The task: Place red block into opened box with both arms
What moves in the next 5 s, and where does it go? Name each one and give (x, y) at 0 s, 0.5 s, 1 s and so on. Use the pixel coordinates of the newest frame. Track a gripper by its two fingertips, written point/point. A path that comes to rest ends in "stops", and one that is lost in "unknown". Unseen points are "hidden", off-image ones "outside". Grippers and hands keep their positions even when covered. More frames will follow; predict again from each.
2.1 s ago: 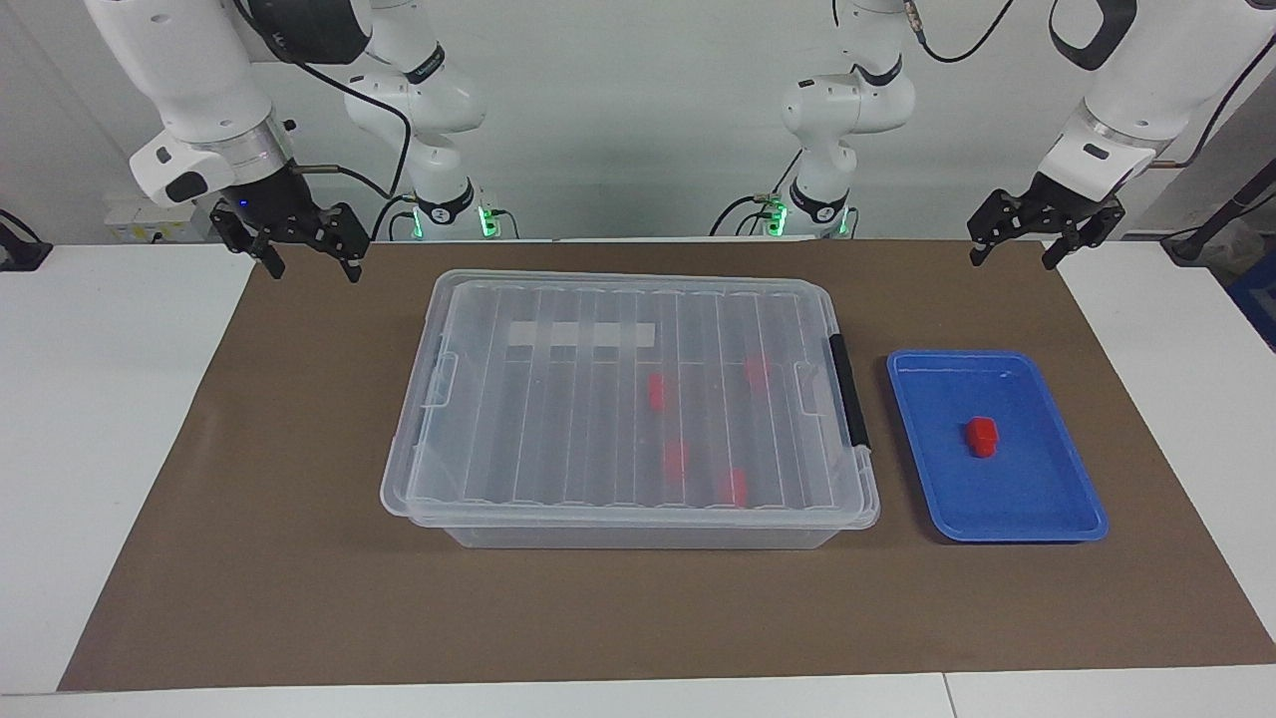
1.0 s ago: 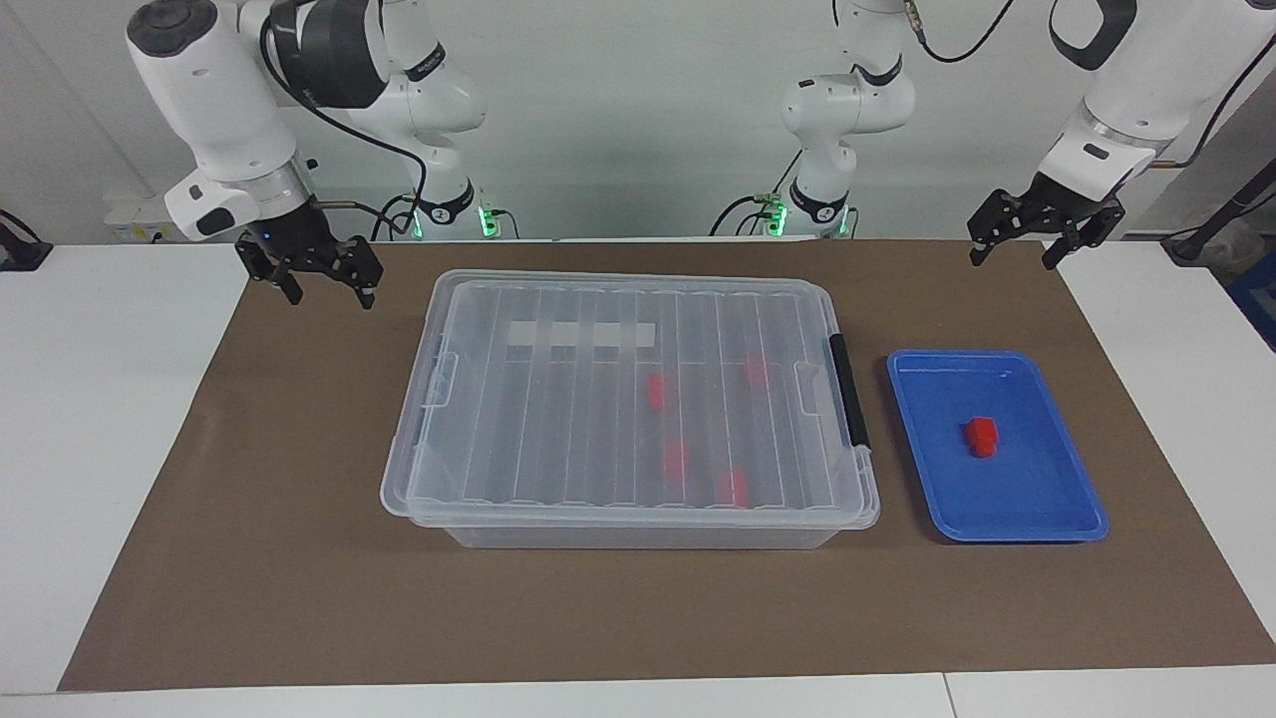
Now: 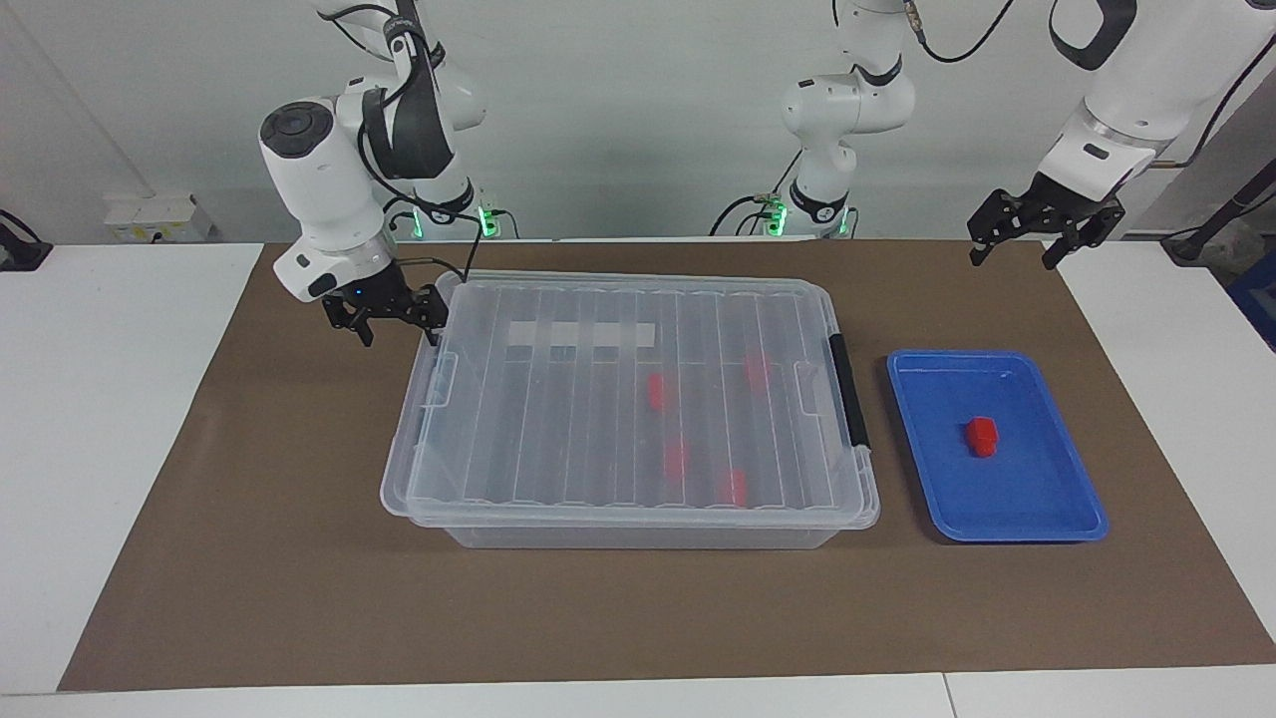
clear plastic lid: (628, 395) (578, 395) (498, 393) (471, 393) (452, 393) stops
red block: (981, 435) (981, 435) (981, 435) (981, 435) (981, 435) (981, 435) (981, 435) (981, 435) (979, 434) (975, 420) (942, 385)
robot's left gripper: (980, 260)/(1047, 262) (980, 260)/(1047, 262) (980, 260)/(1047, 262) (980, 260)/(1047, 262) (986, 262)/(1054, 264) (1019, 359)/(1079, 352) (951, 424)/(1003, 421) (946, 426)/(998, 426) (963, 428)/(984, 428) (964, 411)/(982, 409) (917, 376)/(931, 368)
robot's right gripper: (372, 341)/(432, 341) (331, 343)/(391, 344) (257, 339)/(320, 337) (220, 334)/(286, 332) (217, 333)/(283, 331) (204, 330)/(272, 330) (251, 301)/(318, 314) (256, 263)/(323, 277) (259, 269)/(326, 283) stops

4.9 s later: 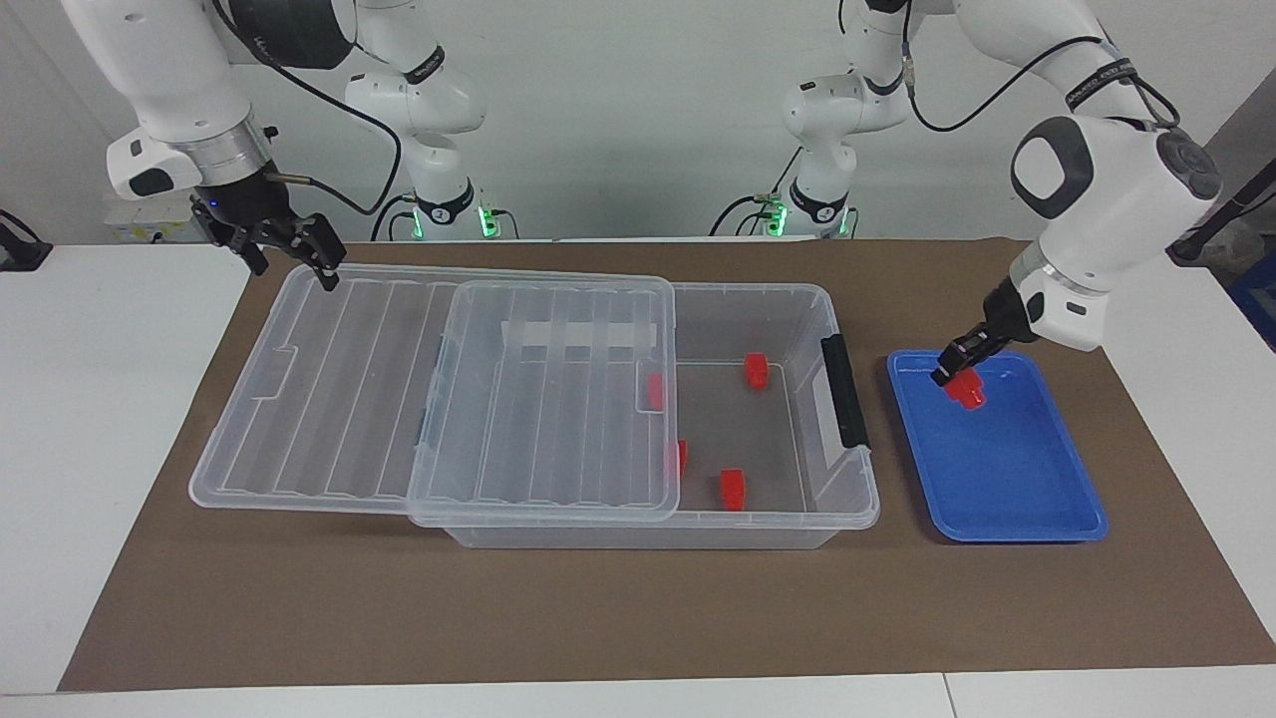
clear plastic lid: (451, 393) (451, 393) (451, 393) (451, 393) (451, 393) (453, 393) (489, 393) (557, 395) (593, 395) (631, 397) (640, 399)
red block: (965, 389) (829, 366) (759, 393) (746, 425) stops
robot's left gripper: (939, 380)/(954, 372) (805, 361)/(820, 351) (739, 391)/(756, 383) (729, 423)/(746, 416) (726, 428)/(754, 416) (767, 395)/(807, 374) (909, 287)/(972, 275) (959, 255)/(1026, 250) (970, 250)/(1037, 247) (958, 253)/(1025, 253) (957, 254)/(1025, 253)
robot's right gripper: (264, 270)/(330, 285) (268, 279)/(316, 289) (272, 307)/(273, 307) (227, 332)/(228, 332) (216, 364)/(216, 365) (227, 369)/(227, 369) (267, 376)/(267, 377) (345, 383)/(346, 383) (393, 383)/(394, 383) (415, 384)/(416, 384) (415, 382)/(415, 382)

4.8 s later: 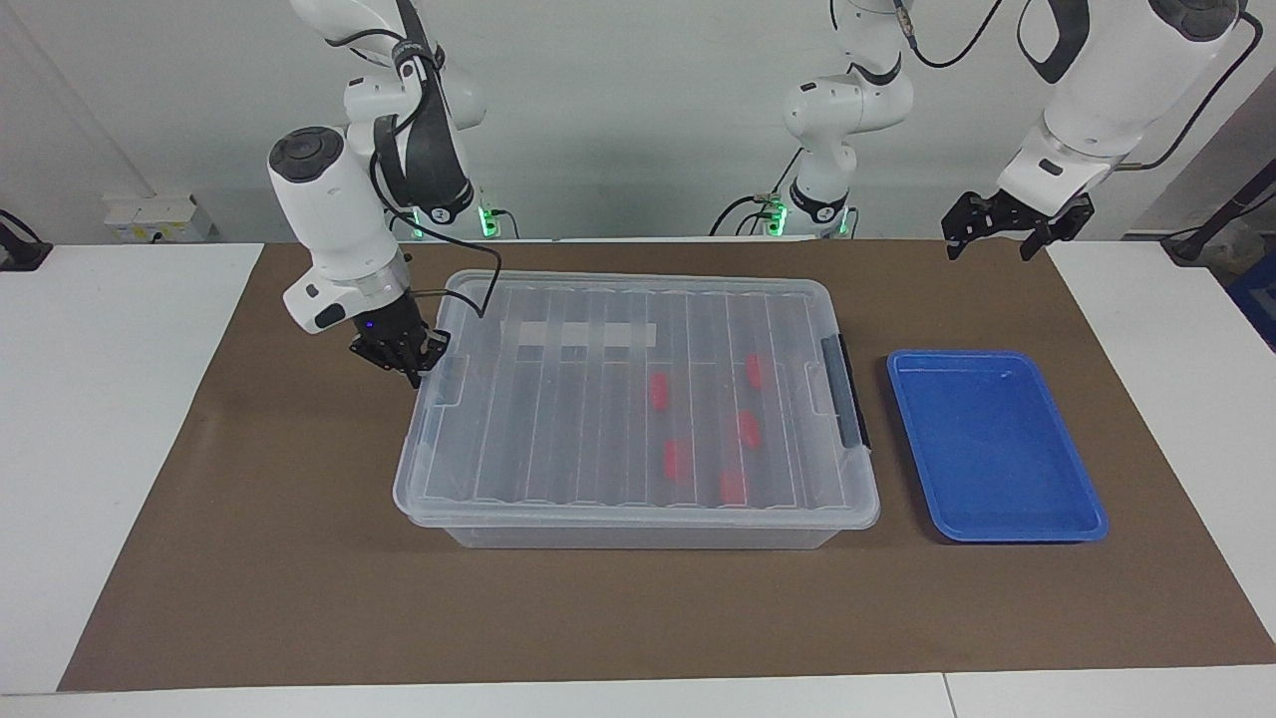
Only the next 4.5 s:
robot's right gripper: (420, 383)/(421, 383) (390, 372)/(391, 372) (288, 333)/(322, 340) (226, 288)/(293, 304) (242, 270)/(310, 285) stops

